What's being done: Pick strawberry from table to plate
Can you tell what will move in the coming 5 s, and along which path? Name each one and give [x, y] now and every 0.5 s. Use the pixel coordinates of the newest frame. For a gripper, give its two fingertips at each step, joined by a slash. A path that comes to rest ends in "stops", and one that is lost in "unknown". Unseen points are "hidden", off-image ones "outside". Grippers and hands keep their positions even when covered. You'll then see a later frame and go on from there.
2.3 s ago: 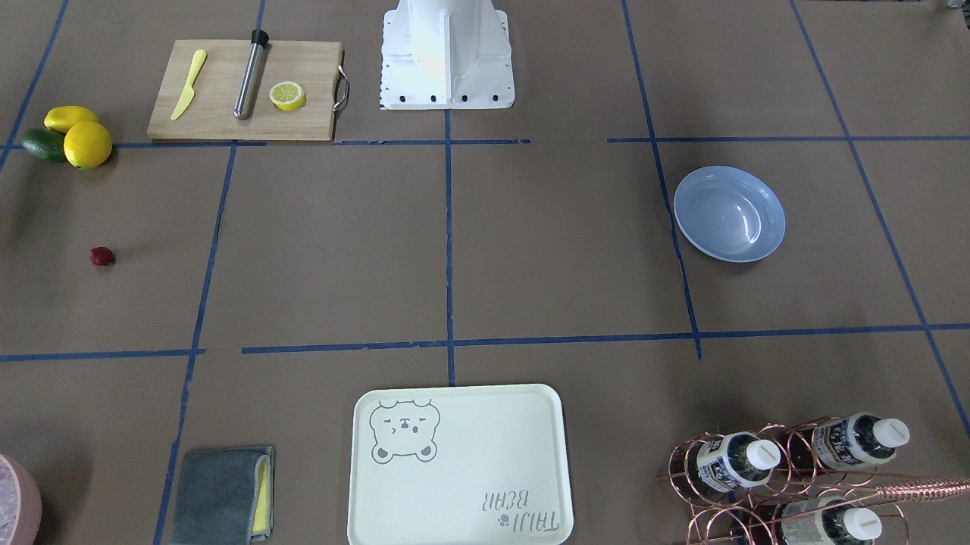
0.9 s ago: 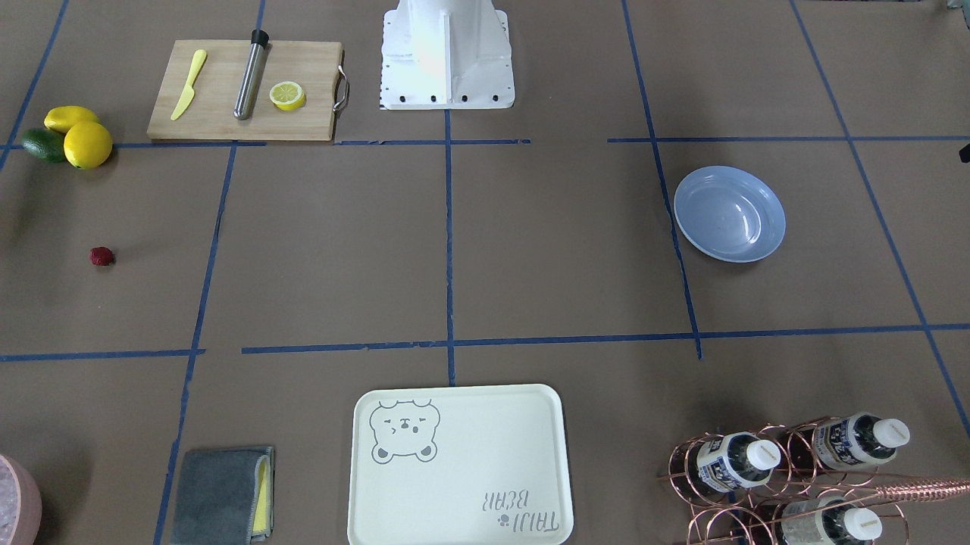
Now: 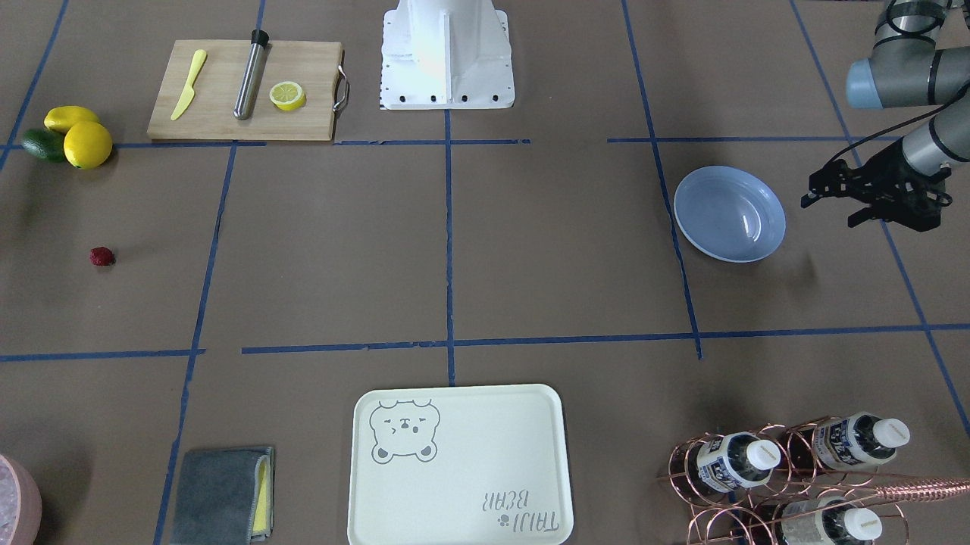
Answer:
light blue plate: [729, 213] [727, 213] [725, 212] [712, 213] [620, 221] [532, 229] [479, 231] [446, 232] stops
robot's left gripper: [845, 223]/[802, 204] [806, 232]/[766, 213] [782, 232]/[766, 224] [763, 224]/[760, 222] [682, 222]/[679, 222] [533, 223]/[531, 223] [498, 227]/[496, 227] [497, 223]/[493, 223] [509, 216]/[475, 212] stops
robot's right gripper: outside outside outside outside outside outside outside outside [6, 199]/outside [82, 224]/[28, 236] [115, 240]/[61, 252]

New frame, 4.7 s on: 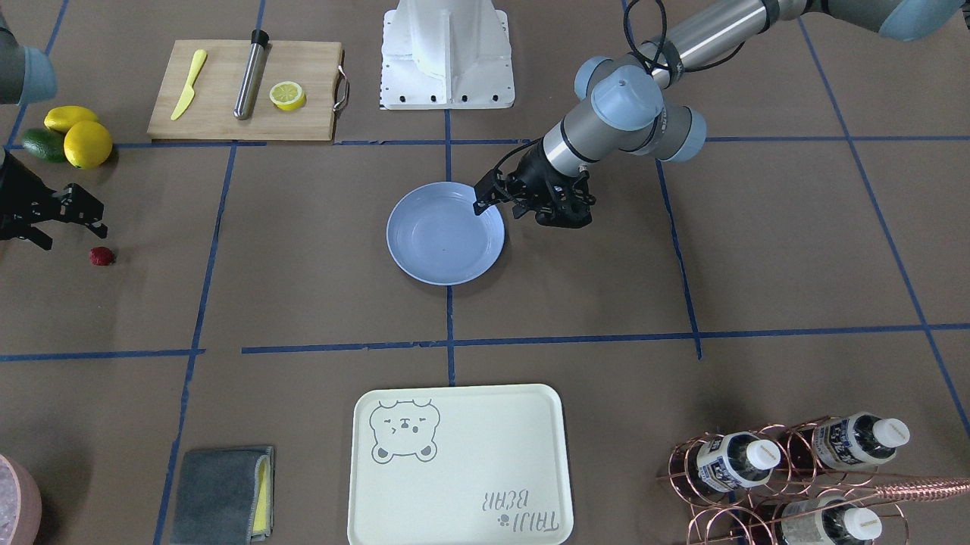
red strawberry: [102, 256] [102, 256] [102, 256] [102, 256] [102, 256] [199, 238] [300, 220] [374, 212] [406, 221] [437, 229] [451, 234]
robot's left gripper: [512, 215]/[476, 211] [512, 217]/[476, 214] [512, 217]/[476, 214] [512, 218]/[476, 214] [512, 218]/[476, 214] [511, 217]/[475, 213] [521, 214]/[485, 209] [589, 241]/[552, 235] [679, 253]/[640, 244] [703, 259]/[663, 249] [703, 259]/[663, 248]
robot's right gripper: [103, 236]/[52, 247] [120, 246]/[66, 257] [124, 250]/[73, 260] [129, 256]/[81, 266] [123, 261]/[94, 267] [142, 253]/[123, 258] [281, 233]/[265, 236] [416, 209]/[399, 210] [464, 217]/[447, 216] [465, 239]/[448, 236] [459, 245]/[442, 242]

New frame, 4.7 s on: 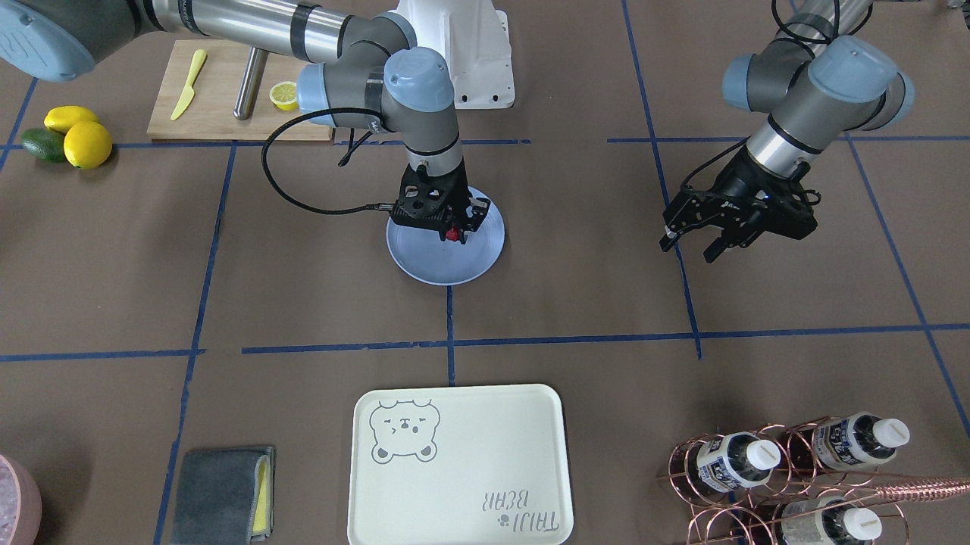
robot's left gripper: [704, 259]/[663, 248] [703, 259]/[662, 248] [702, 260]/[661, 249] [701, 261]/[660, 250] [701, 261]/[660, 249] [704, 260]/[662, 248] [771, 265]/[725, 252] [938, 257]/[880, 245] outside outside outside
robot's right gripper: [462, 243]/[445, 241] [457, 246]/[440, 244] [455, 246]/[438, 243] [455, 246]/[438, 243] [456, 244]/[436, 241] [464, 234]/[415, 227] [355, 232]/[302, 232] [152, 246]/[89, 254] outside outside outside

